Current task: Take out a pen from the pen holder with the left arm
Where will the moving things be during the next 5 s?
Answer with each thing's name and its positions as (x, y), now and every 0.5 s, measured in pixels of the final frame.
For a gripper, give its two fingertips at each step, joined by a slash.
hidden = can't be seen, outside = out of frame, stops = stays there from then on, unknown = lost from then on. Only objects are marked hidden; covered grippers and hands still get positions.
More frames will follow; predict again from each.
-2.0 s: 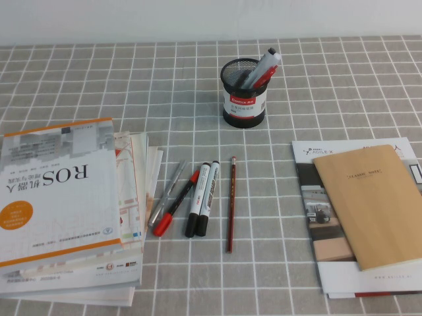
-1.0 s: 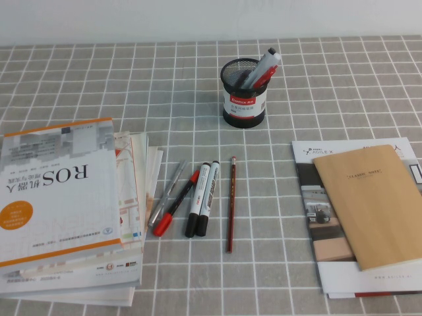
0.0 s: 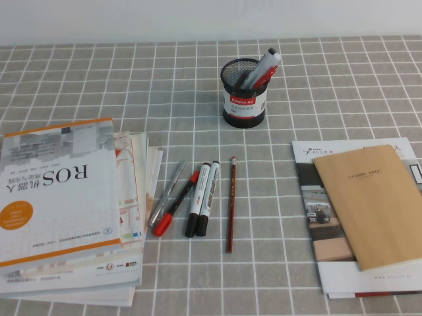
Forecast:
black robot gripper: outside outside (98, 57)/(124, 67) (143, 58)/(173, 71) (200, 60)/(234, 75) (257, 62)/(295, 80) (251, 56)/(285, 72) (247, 60)/(279, 75) (248, 62)/(278, 77) (249, 61)/(272, 73) (256, 66)/(280, 79)

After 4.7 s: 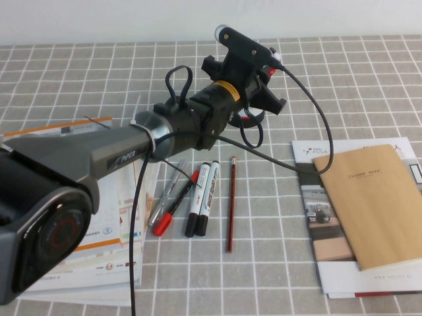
red gel pen: (255, 89) hidden hidden (255, 89) hidden hidden (239, 48) (197, 54) (152, 163) (187, 193) (188, 187)
black robot gripper: (249, 62)/(270, 74) (260, 68)/(288, 83) (271, 64)/(301, 80) (268, 64)/(289, 75) (266, 65)/(279, 72) (262, 59)/(268, 63) (256, 30)/(263, 34) outside (158, 123)/(164, 121) (185, 163)/(191, 160) (182, 147)/(193, 143)

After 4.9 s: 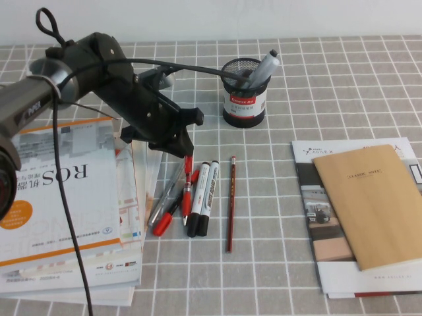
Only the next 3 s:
black robot gripper: (184, 157)/(193, 153) (173, 105)/(197, 102) outside outside outside (12, 267)/(23, 271) outside

